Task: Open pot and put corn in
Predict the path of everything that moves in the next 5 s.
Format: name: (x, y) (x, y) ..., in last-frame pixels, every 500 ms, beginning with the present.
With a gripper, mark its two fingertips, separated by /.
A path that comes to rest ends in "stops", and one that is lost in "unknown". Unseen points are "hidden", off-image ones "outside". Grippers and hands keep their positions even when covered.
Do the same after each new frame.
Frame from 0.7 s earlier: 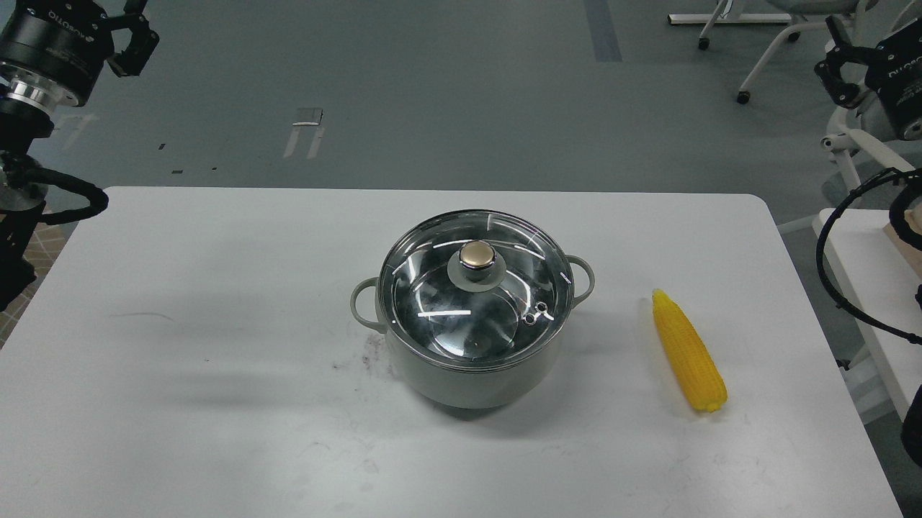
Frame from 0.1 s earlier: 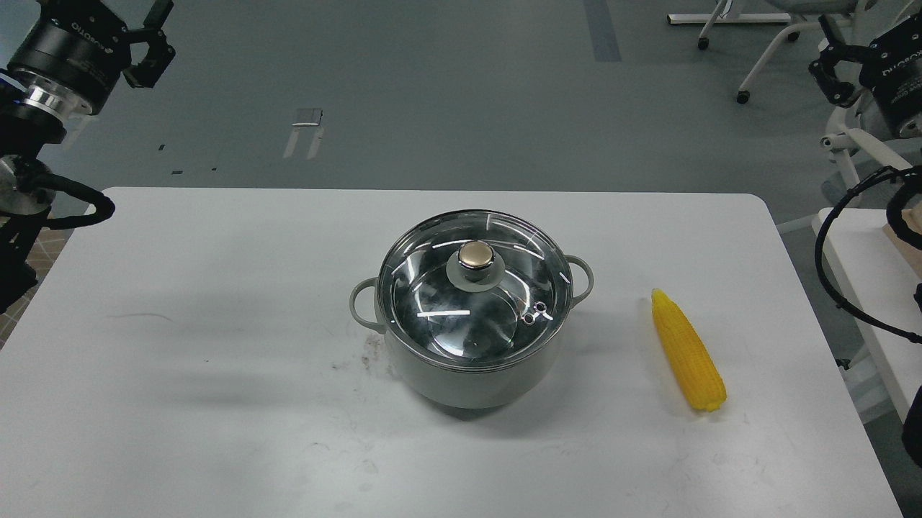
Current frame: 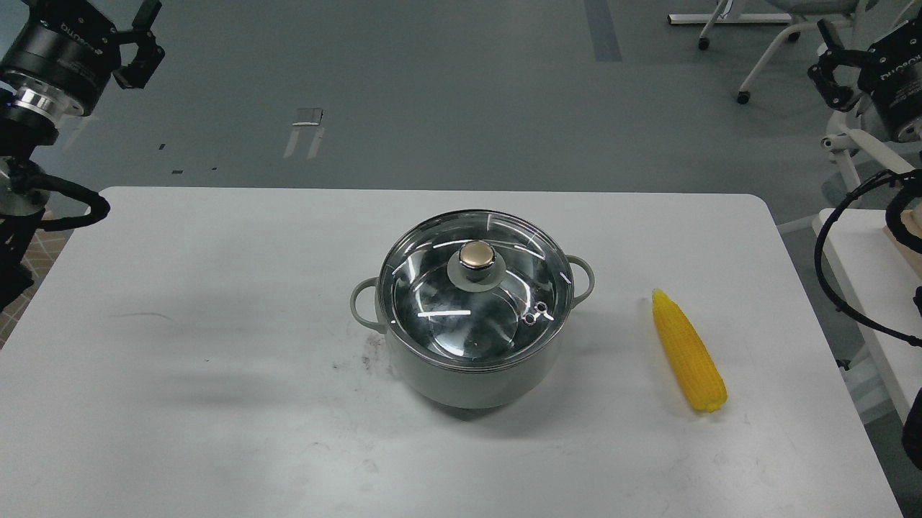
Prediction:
glass lid with gold knob: (474, 286) (474, 286) (474, 286) (474, 286) (474, 286) (474, 286) (452, 257) (352, 229) (198, 250) (175, 307) (179, 317)
robot's left gripper: outside outside (480, 105)/(450, 77) (496, 279)/(477, 228) (500, 275)/(481, 235) (493, 275)/(480, 251) (493, 267)/(483, 247) (362, 164)/(350, 149) (181, 222)/(165, 216) (181, 286)/(164, 281) (189, 293)/(145, 280)
robot's right gripper: outside/(824, 19) outside outside outside outside outside outside outside/(876, 10) outside/(870, 25) outside/(874, 20) outside/(871, 38)

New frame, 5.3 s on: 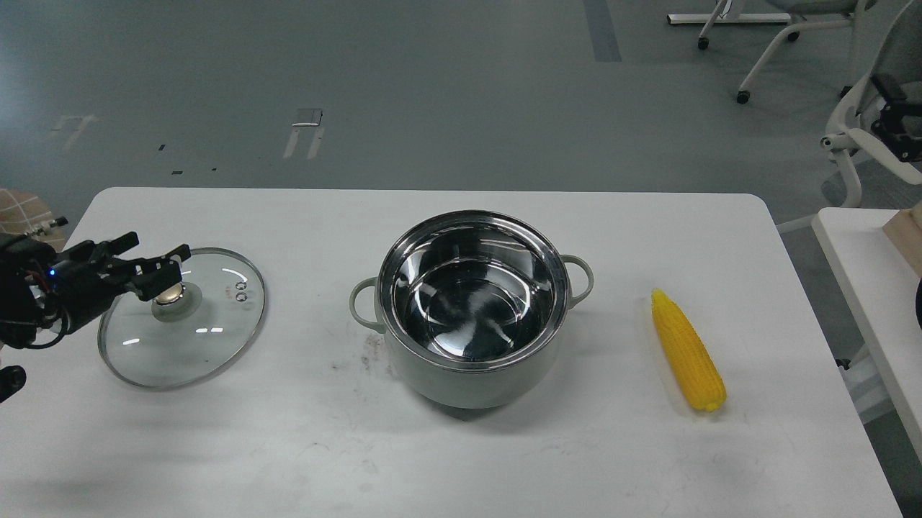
yellow corn cob: (689, 351) (689, 351) (689, 351) (691, 352) (690, 305) (613, 216) (472, 261) (477, 290) (482, 308) stops
robot's left gripper: (186, 249)/(137, 239) outside outside outside outside outside outside outside outside outside outside
robot's right gripper: outside/(871, 77) (766, 97)/(793, 134) (675, 281)/(729, 276) (679, 338)/(696, 335) (695, 332)/(695, 332) (564, 168)/(564, 168) (451, 258)/(475, 250) (441, 270)/(492, 254) (500, 54)/(552, 69) outside outside

